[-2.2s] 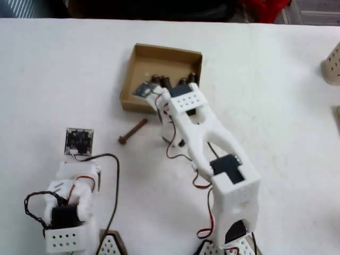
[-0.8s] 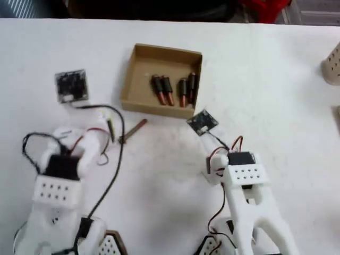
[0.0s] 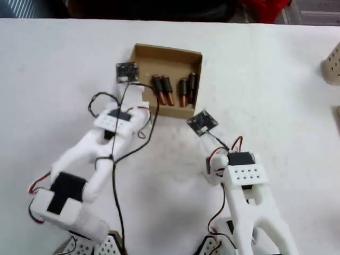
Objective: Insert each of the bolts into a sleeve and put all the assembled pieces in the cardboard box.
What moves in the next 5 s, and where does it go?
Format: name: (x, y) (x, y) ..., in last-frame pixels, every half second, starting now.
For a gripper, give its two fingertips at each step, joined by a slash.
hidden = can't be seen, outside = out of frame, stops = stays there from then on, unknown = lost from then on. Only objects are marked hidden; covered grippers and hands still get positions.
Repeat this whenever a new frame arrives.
copper-colored bolt: hidden hidden hidden hidden (138, 127) (138, 123) hidden hidden (127, 113) stops
left gripper: (127, 121)/(139, 123) (140, 122)/(150, 128) (138, 129)/(147, 135) (134, 134)/(144, 140) (126, 127)/(135, 131) (126, 121)/(137, 123) (124, 121)/(145, 125) (122, 119)/(150, 124) (114, 116)/(143, 119) (101, 114)/(123, 113) (99, 112)/(114, 110)

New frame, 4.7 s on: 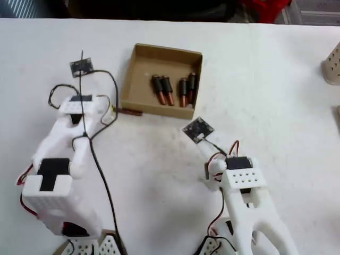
copper-colored bolt: (126, 111) (126, 112) (126, 113) (125, 114) (122, 115) (122, 115) (122, 115) (116, 129) (110, 143) (109, 146) (108, 146)
left gripper: (96, 113)/(113, 110) (101, 112)/(115, 110) (106, 110)/(116, 110) (108, 105)/(118, 105) (110, 99)/(120, 99) (114, 102)/(127, 104) (118, 105)/(134, 108) (114, 118)/(128, 121) (111, 131)/(121, 133) (109, 133)/(123, 135) (108, 131)/(122, 132)

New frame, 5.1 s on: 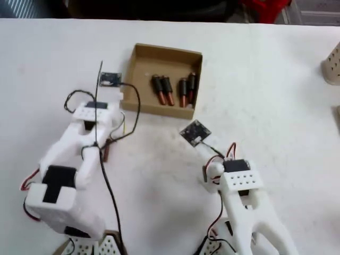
copper-colored bolt: (108, 146) (102, 144) (96, 143) (97, 141) (99, 138) (99, 138) (99, 138) (99, 136) (105, 124) (117, 101) (133, 99)
black sleeve: hidden hidden hidden hidden (152, 119) (150, 120) (154, 127) (159, 137) (157, 140) stops
left gripper: (108, 130)/(122, 132) (101, 130)/(112, 131) (93, 131)/(101, 131) (95, 129)/(102, 130) (96, 127)/(103, 128) (96, 127)/(103, 128) (96, 127)/(103, 128) (95, 126)/(103, 126) (100, 116)/(109, 116) (114, 100)/(124, 100) (129, 98)/(141, 98)
right gripper: (208, 172)/(214, 166) (207, 171)/(214, 165) (207, 170)/(214, 164) (176, 145)/(185, 139) (146, 120)/(156, 114) (143, 119)/(155, 114) (148, 127)/(160, 121) (152, 137)/(164, 131) (150, 139)/(161, 133) stops

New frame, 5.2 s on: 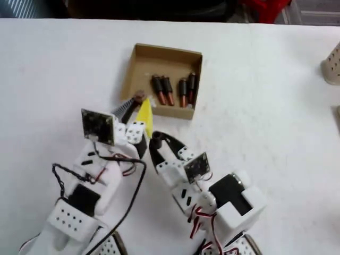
copper-colored bolt: (140, 98) (148, 101) (155, 110) (156, 109) (156, 107) (156, 108) (155, 110) (155, 112) (155, 112) (156, 112) (149, 114)
left gripper: (135, 97)/(147, 98) (143, 101)/(155, 103) (150, 109)/(160, 112) (151, 108)/(161, 111) (152, 107)/(162, 109) (151, 108)/(162, 110) (151, 110)/(162, 112) (150, 112)/(161, 114) (150, 111)/(161, 113) (151, 110)/(161, 112) (144, 113)/(156, 113)

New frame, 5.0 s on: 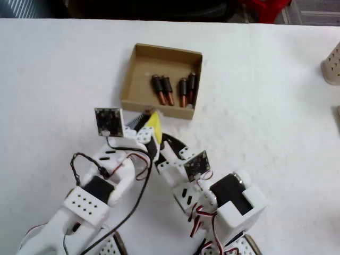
copper-colored bolt: (149, 114) (157, 127) (157, 130) (162, 131) (164, 131) (164, 130) (163, 134) (164, 133) (164, 133) (164, 133) (166, 130)
black sleeve: (159, 141) (157, 140) (157, 139) (160, 139) (162, 138) (163, 138) (162, 139) (162, 139) (163, 138) (163, 137) (165, 134)
left gripper: (144, 113)/(156, 113) (152, 125)/(162, 130) (152, 128)/(162, 132) (150, 128)/(165, 135) (150, 126)/(166, 134) (150, 125)/(168, 134) (144, 123)/(178, 140) (123, 118)/(153, 128) (88, 124)/(105, 129) (77, 142)/(86, 143) (74, 151)/(82, 150)
right gripper: (152, 140)/(164, 134) (150, 139)/(162, 133) (151, 138)/(163, 133) (153, 137)/(167, 132) (155, 136)/(169, 132) (155, 135)/(169, 131) (155, 136)/(169, 131) (155, 135)/(169, 131) (156, 134)/(170, 130) (156, 134)/(170, 130) (158, 131)/(172, 127)

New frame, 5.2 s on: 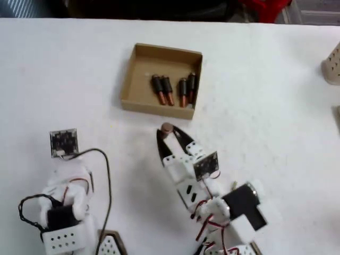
copper-colored bolt: (167, 129) hidden hidden hidden (174, 93) stops
black sleeve: (166, 132) hidden hidden hidden hidden hidden hidden (174, 86) stops
right gripper: (158, 130)/(173, 126) (163, 112)/(176, 108) (167, 94)/(179, 90) (171, 81)/(181, 77) (170, 88)/(180, 84) (169, 87)/(181, 83) (196, 73)/(210, 71) (225, 64)/(238, 64) (227, 94)/(238, 94) (229, 124)/(239, 123) (226, 151)/(236, 150)

